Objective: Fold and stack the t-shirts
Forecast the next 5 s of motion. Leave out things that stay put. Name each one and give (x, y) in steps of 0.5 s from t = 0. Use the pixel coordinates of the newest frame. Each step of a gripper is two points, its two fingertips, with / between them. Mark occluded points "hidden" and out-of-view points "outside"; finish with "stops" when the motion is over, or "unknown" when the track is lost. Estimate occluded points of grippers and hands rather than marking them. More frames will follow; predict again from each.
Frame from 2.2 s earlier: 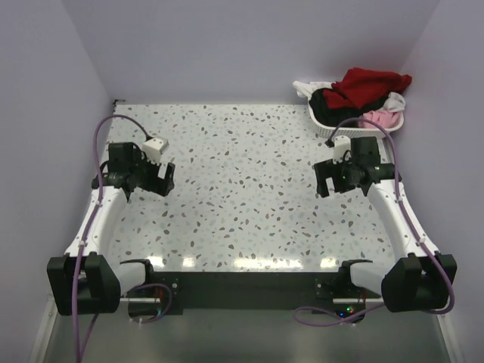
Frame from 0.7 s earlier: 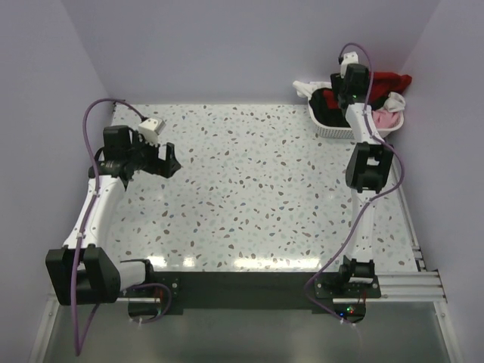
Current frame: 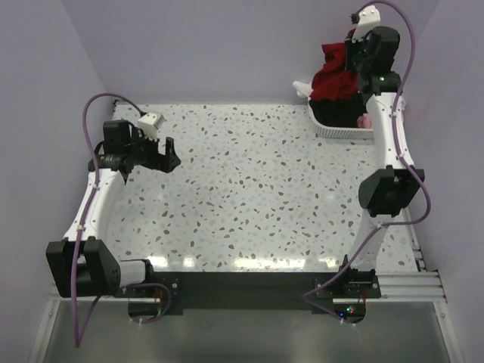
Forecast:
red t-shirt: (342, 72) (267, 136) (246, 186) (247, 187) (249, 186) (249, 186) (247, 187) (246, 187) (249, 184) (254, 181) (254, 182)
robot's left gripper: (158, 153)/(180, 161) (157, 146)/(179, 156) (164, 176)/(178, 192) (179, 207)/(186, 225) (181, 206)/(182, 209) (164, 189)/(165, 189) (165, 187)/(165, 188) (166, 187)/(166, 188) (156, 175)/(156, 176) (153, 170)/(153, 170) (137, 160)/(137, 160)
robot's right gripper: (348, 52)/(348, 52) (293, 91)/(317, 82) (295, 182)/(313, 173) (294, 211)/(308, 203) (304, 210)/(305, 210) (313, 190)/(313, 190) (293, 185)/(303, 180) (289, 188)/(290, 187) (327, 172)/(327, 172) (341, 178)/(341, 178) (345, 171)/(345, 171)

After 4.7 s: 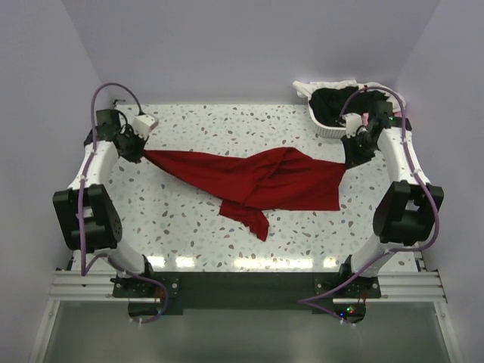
red t-shirt: (255, 181) (254, 183) (253, 185) (252, 187) (252, 187) (252, 188) (253, 192) (249, 194) stops
robot's left gripper: (142, 155)/(142, 156) (130, 157)/(133, 158) (183, 159)/(192, 171) (219, 189)/(224, 203) (225, 199)/(226, 201) (219, 198)/(219, 198) (191, 193)/(191, 193) (184, 179)/(185, 179) (172, 163)/(182, 172) (177, 175)/(186, 188) (187, 188)/(190, 202)
robot's right gripper: (347, 168)/(347, 168) (339, 173)/(339, 173) (332, 169)/(332, 169) (333, 170)/(333, 170) (334, 170)/(334, 170) (341, 168)/(341, 168) (324, 165)/(324, 165) (310, 164)/(318, 156) (345, 186)/(353, 184) (339, 194)/(347, 193) (344, 196)/(344, 196)

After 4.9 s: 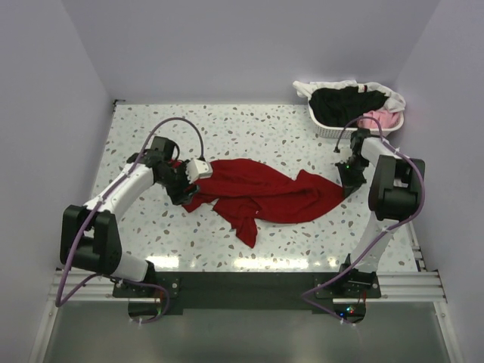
red t-shirt: (248, 194) (248, 194) (248, 194) (248, 194) (245, 190) (244, 189) (244, 189) (244, 189) (244, 189) (243, 184) (251, 160)
robot's left gripper: (185, 187)/(190, 202) (189, 185)/(192, 197) (197, 175)/(200, 189) (193, 169)/(200, 182) (180, 153)/(189, 165) (184, 161)/(192, 175) (182, 171)/(186, 186) (184, 168)/(187, 180) (185, 167)/(187, 173) (186, 161)/(186, 161) (169, 130)/(169, 130)
robot's right gripper: (344, 196)/(344, 196) (341, 193)/(341, 193) (341, 191)/(341, 191) (341, 190)/(341, 190) (342, 188)/(342, 188) (341, 187)/(341, 187) (341, 186)/(341, 186) (341, 186)/(341, 186) (341, 185)/(341, 185) (342, 178)/(342, 178) (356, 112)/(356, 112)

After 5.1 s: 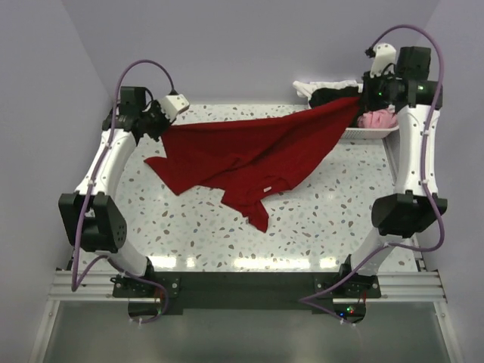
red t-shirt: (253, 155) (263, 142) (245, 152) (225, 100) (219, 82) (226, 134) (228, 166) (228, 167) (228, 170) (230, 173) (230, 174)
robot's left gripper: (166, 127)/(166, 127) (130, 104)/(130, 104) (108, 83)/(108, 83) (123, 47)/(123, 47) (74, 36)/(74, 36) (147, 172)/(147, 172) (158, 226)/(158, 226) (158, 230)/(158, 231) (155, 234)/(155, 236) (152, 205)/(153, 217) (155, 190)/(160, 202)
robot's right gripper: (360, 103)/(360, 103) (402, 82)/(402, 82) (406, 47)/(406, 47) (337, 43)/(337, 43) (371, 4)/(371, 4) (323, 158)/(323, 158) (309, 221)/(309, 221) (313, 224)/(313, 224) (317, 237)/(317, 237) (310, 222)/(310, 208) (291, 219)/(296, 210)

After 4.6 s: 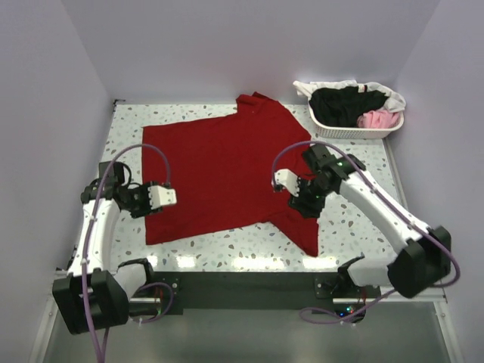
red t-shirt: (230, 174) (230, 174) (230, 174) (230, 174) (230, 174) (230, 174) (231, 175) (231, 175) (231, 177) (228, 188) (227, 190)
robot's left gripper: (153, 198)/(154, 210) (156, 190)/(160, 201) (156, 188)/(161, 200) (156, 188)/(161, 199) (156, 189)/(161, 200) (156, 189)/(161, 200) (156, 187)/(161, 199) (156, 193)/(162, 201) (146, 200)/(152, 206) (136, 208)/(143, 214) (142, 195)/(148, 200)
robot's right gripper: (303, 217)/(305, 206) (289, 219)/(294, 210) (282, 217)/(287, 210) (281, 219)/(281, 219) (271, 231)/(275, 220) (278, 222)/(285, 212) (272, 234)/(274, 230) (273, 219)/(275, 215) (301, 225)/(304, 220) (296, 248)/(298, 241) (297, 200)/(301, 196)

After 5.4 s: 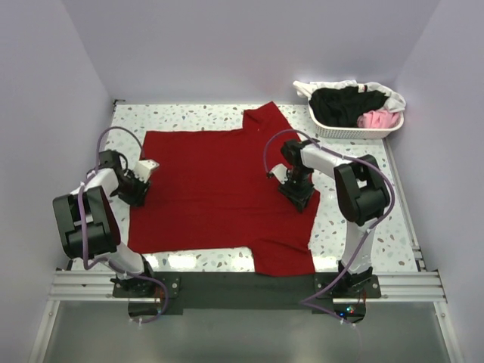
robot's left gripper: (137, 201)/(142, 205) (126, 162)/(136, 169) (126, 137)/(138, 141) (128, 136)/(139, 139) (127, 132)/(139, 135) (139, 135)/(150, 138) (145, 133)/(154, 137) (146, 134)/(150, 136) (149, 135)/(149, 135) (147, 127)/(147, 127) (140, 128)/(148, 130)
robot's right gripper: (300, 212)/(303, 208) (290, 156)/(296, 152) (283, 137)/(290, 135) (279, 129)/(289, 127) (282, 128)/(282, 128) (283, 128)/(283, 128) (283, 128)/(283, 128) (283, 127)/(283, 127) (283, 123)/(283, 123) (284, 119)/(284, 119) (284, 119)/(284, 119)

